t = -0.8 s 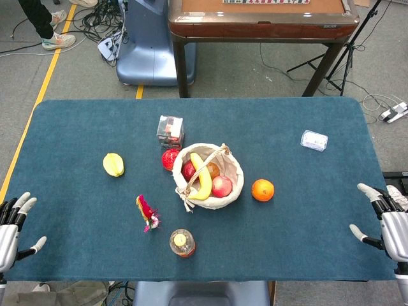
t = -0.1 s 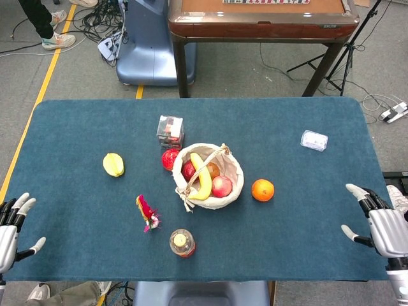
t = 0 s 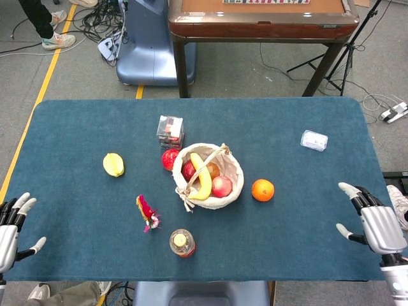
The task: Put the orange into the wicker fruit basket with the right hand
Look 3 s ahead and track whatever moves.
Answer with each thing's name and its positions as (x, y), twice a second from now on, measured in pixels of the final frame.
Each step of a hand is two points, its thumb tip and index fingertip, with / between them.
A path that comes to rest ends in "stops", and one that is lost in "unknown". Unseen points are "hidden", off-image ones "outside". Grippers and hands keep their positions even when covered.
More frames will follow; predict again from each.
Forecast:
orange: (263, 190) (263, 190) (263, 190) (263, 190) (263, 190) (260, 182) (241, 179)
right robot hand: (338, 225)/(339, 184) (301, 213)/(290, 173) (284, 208)/(270, 171) (272, 207)/(260, 174) (268, 202)/(258, 177) (264, 196)/(256, 168) (247, 192)/(240, 161)

